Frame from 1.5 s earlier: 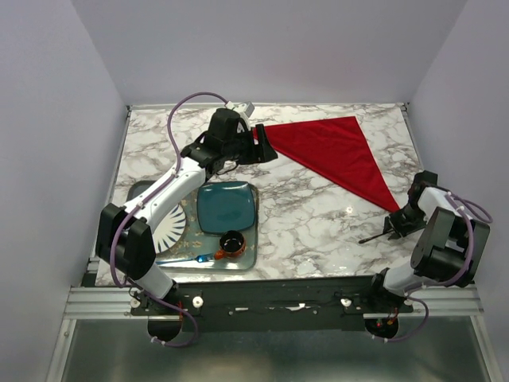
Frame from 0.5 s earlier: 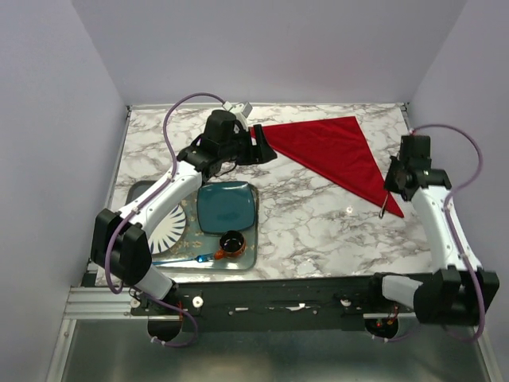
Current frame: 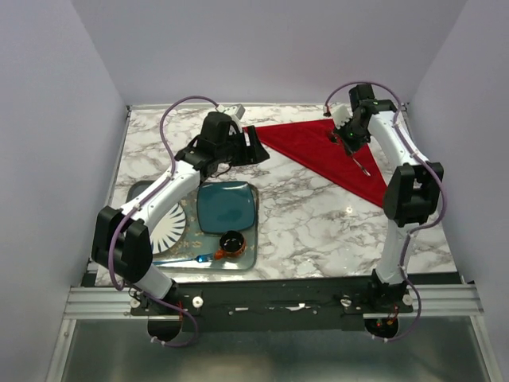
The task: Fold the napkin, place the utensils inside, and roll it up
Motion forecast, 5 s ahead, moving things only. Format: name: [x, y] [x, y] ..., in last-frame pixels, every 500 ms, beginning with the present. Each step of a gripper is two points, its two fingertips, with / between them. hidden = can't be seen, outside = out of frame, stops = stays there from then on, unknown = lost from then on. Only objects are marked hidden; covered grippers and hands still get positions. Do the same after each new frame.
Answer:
dark metal fork: [350, 154] [341, 158] [332, 162] [323, 166] stops
robot's left gripper: [253, 157]/[269, 156] [249, 157]/[264, 154] [248, 158]/[266, 154] [248, 158]/[267, 155] [248, 159]/[267, 155] [248, 159]/[267, 155] [249, 160]/[268, 156] [249, 159]/[268, 155] [249, 159]/[268, 155] [248, 145]/[261, 137] [246, 140]/[253, 132]
robot's right gripper: [347, 154]/[347, 154] [323, 161]/[323, 161] [322, 166]/[322, 166] [321, 168]/[321, 168] [321, 166]/[321, 166] [321, 169]/[321, 169] [320, 166]/[320, 166] [320, 167]/[321, 166] [317, 163]/[321, 158] [314, 147]/[327, 143] [313, 146]/[326, 145]

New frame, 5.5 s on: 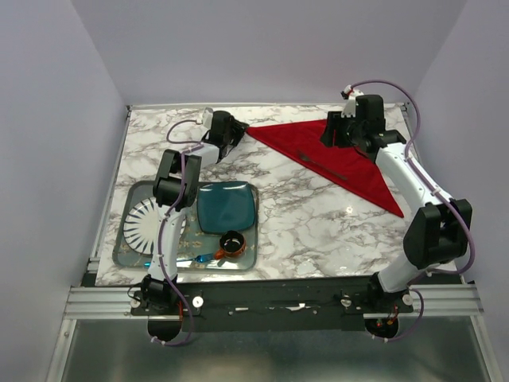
robot's left gripper: [242, 132]/[246, 125] [245, 118]/[245, 118] [296, 126]/[296, 126] [321, 144]/[321, 144] [327, 154]/[327, 154] [326, 161]/[326, 161] [327, 163]/[327, 163] [328, 165]/[343, 161] [317, 154]/[333, 152] [259, 169]/[277, 170] [262, 178]/[278, 179]
robot's right gripper: [321, 139]/[335, 138] [326, 146]/[341, 146] [342, 167]/[355, 171] [347, 177]/[361, 182] [350, 182]/[364, 187] [352, 183]/[366, 189] [351, 185]/[365, 193] [349, 188]/[361, 197] [372, 189]/[383, 203] [394, 205]/[398, 218] [396, 211]/[398, 222]

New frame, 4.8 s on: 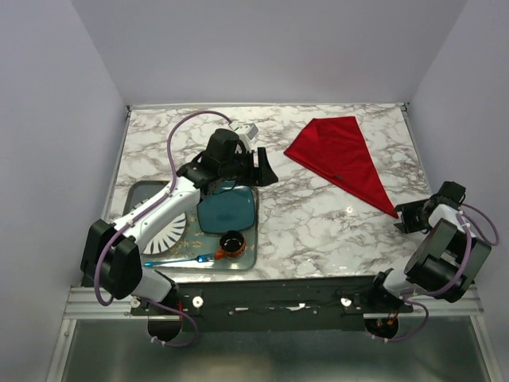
red cloth napkin: [343, 158] [343, 158] [343, 158] [339, 155] [333, 152] [330, 150] stops
robot's left gripper: [261, 177]/[277, 179] [258, 175]/[273, 176] [257, 174]/[272, 174] [258, 174]/[273, 174] [258, 176]/[273, 176] [258, 176]/[273, 176] [257, 176]/[272, 176] [256, 176]/[271, 175] [256, 176]/[270, 175] [258, 174]/[275, 172] [295, 156]/[297, 155]
robot's right gripper: [394, 212]/[396, 223] [397, 210]/[398, 221] [399, 215]/[399, 215] [388, 173]/[388, 173] [343, 143]/[343, 143] [323, 135]/[323, 135] [305, 136]/[305, 136] [299, 140]/[299, 140] [296, 144]/[296, 144] [288, 146]/[297, 147] [337, 143]/[348, 147]

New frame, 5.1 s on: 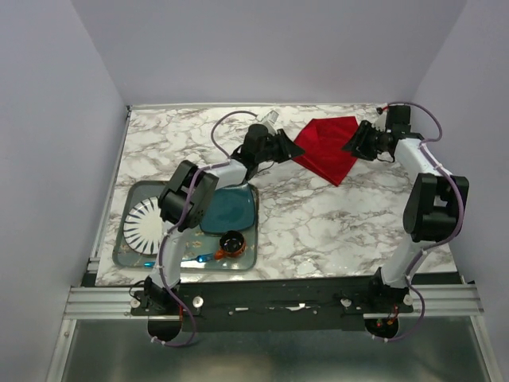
robot's left gripper: [302, 150]/[303, 150] [306, 146]/[306, 146] [294, 150]/[294, 150] [294, 150]/[294, 150] [290, 149]/[297, 144] [269, 141]/[282, 134] [254, 172]/[266, 165] [264, 178]/[274, 171] [276, 175]/[286, 169] stops
robot's right gripper: [341, 149]/[349, 154] [350, 149]/[353, 151] [352, 146]/[354, 148] [360, 146]/[362, 149] [354, 136]/[367, 141] [322, 169]/[340, 163] [312, 176]/[324, 167] [330, 148]/[330, 148] [323, 153]/[323, 153] [324, 155]/[327, 156] [315, 163]/[327, 152]

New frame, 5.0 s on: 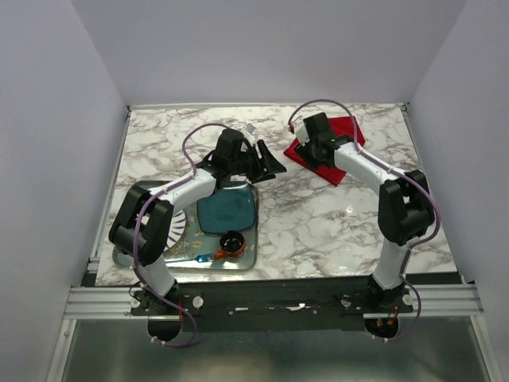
red cloth napkin: [328, 148] [328, 148] [328, 148] [328, 148] [327, 150] [323, 161] [316, 172] stops
robot's left gripper: [276, 175]/[286, 169] [263, 175]/[272, 168] [259, 173]/[268, 166] [258, 172]/[267, 166] [257, 173]/[266, 166] [253, 181]/[261, 174] [256, 184]/[265, 177] [269, 185]/[279, 175] [270, 189]/[279, 179] [276, 189]/[282, 181] [276, 190]/[285, 179]
robot's right gripper: [315, 163]/[327, 152] [313, 175]/[320, 165] [314, 174]/[318, 168] [315, 171]/[317, 168] [316, 171]/[316, 171] [309, 184]/[309, 184] [298, 192]/[298, 192] stops

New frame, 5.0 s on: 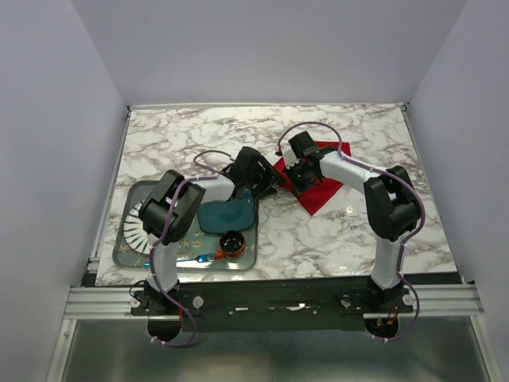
robot's left gripper: [276, 189]/[286, 178] [279, 185]/[285, 177] [280, 182]/[280, 182] [280, 183]/[280, 183] [280, 183]/[280, 183] [281, 181]/[281, 181] [279, 182]/[279, 182] [278, 178]/[282, 174] [273, 178]/[283, 171] [275, 189]/[289, 182] [279, 190]/[290, 183]
robot's right gripper: [295, 194]/[295, 194] [295, 193]/[295, 193] [296, 198]/[301, 194] [296, 204]/[304, 196] [297, 196]/[302, 189] [291, 194]/[295, 189] stops

